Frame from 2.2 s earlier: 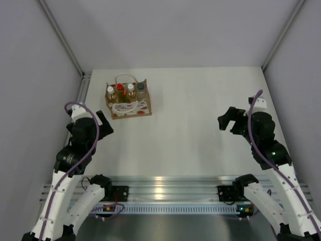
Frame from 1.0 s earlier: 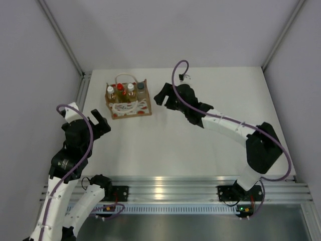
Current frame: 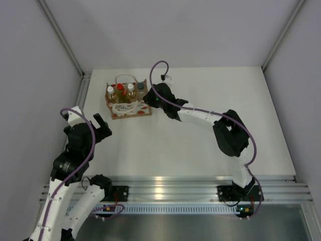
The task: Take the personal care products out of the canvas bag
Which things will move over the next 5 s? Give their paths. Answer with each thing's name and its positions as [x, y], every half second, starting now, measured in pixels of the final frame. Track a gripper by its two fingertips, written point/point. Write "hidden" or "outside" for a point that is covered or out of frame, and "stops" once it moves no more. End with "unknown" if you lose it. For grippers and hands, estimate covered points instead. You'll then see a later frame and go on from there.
left gripper: [96, 115]/[85, 122] [99, 112]/[88, 118] [113, 94]/[103, 99] [124, 78]/[114, 81] [114, 79]/[104, 84] [113, 83]/[103, 88] [115, 86]/[103, 90] [116, 87]/[104, 91] stops

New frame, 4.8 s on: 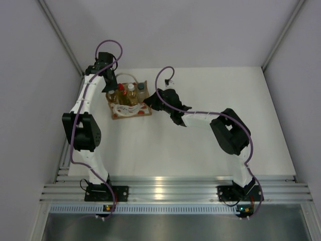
amber bottle with white cap: [114, 100] [114, 100] [113, 99] [112, 97] [109, 92] [105, 89] [102, 97] [100, 122] [101, 132] [102, 135] [102, 136]
left gripper: [115, 89]/[105, 91] [115, 89]/[105, 91] [115, 89]/[104, 91] [114, 85]/[103, 87] [111, 79]/[100, 82] [104, 75]/[94, 79] [99, 86]/[89, 89] [99, 111]/[89, 114] [101, 122]/[91, 124] [102, 125]/[92, 128] [107, 107]/[88, 115]

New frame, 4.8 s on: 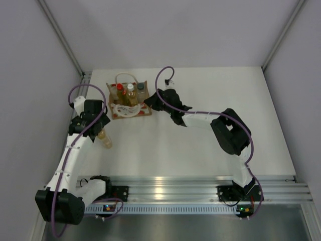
yellow bottle with red cap: [123, 97] [123, 97] [123, 97] [123, 97] [123, 97] [123, 97] [123, 97] [123, 97] [123, 96] [121, 94] [119, 90]
left gripper: [108, 121]/[87, 129] [106, 79]/[90, 86] [115, 69]/[101, 75] [123, 71]/[110, 76] [125, 83]/[112, 87] [126, 86]/[114, 88] [126, 87]/[115, 88] [126, 87]/[116, 88] [126, 85]/[115, 87] [123, 81]/[112, 83] [119, 76]/[108, 78]

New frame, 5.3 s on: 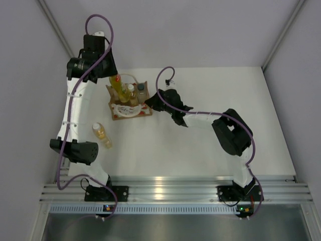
yellow bottle with red cap: [119, 87] [121, 87] [121, 102] [121, 122] [117, 131] [116, 131] stops
left gripper: [116, 74]/[106, 76] [113, 74]/[104, 78] [115, 88]/[105, 93] [117, 107]/[107, 111] [118, 120]/[108, 122] [118, 120]/[108, 123] [117, 119]/[107, 122] [119, 115]/[104, 118] [126, 98]/[105, 103] [130, 73]/[117, 79] [134, 83]/[121, 86]

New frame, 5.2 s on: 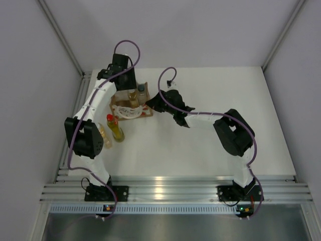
amber bottle with white cap: [133, 98] [133, 98] [133, 98] [133, 98] [133, 98] [132, 96] [130, 91] [128, 91] [132, 101] [128, 123] [128, 135]
left gripper: [135, 87]/[122, 90] [136, 88]/[123, 90] [136, 88]/[124, 90] [136, 89]/[125, 90] [136, 88]/[125, 90] [135, 84]/[124, 85] [133, 78]/[121, 79] [129, 78]/[117, 80] [130, 90]/[119, 93] [128, 112]/[118, 115] [130, 125]/[119, 126]

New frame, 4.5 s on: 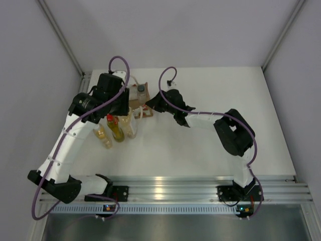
amber bottle with white cap: [128, 123] [128, 135] stops
left gripper: [128, 112]/[118, 115] [130, 125]/[119, 126] [129, 130]/[119, 131] [129, 128]/[119, 129] [133, 117]/[117, 119] [142, 95]/[125, 97] [146, 89]/[132, 92] [148, 88]/[134, 91] [148, 90]/[135, 91] [148, 90]/[135, 91] [149, 94]/[136, 95]

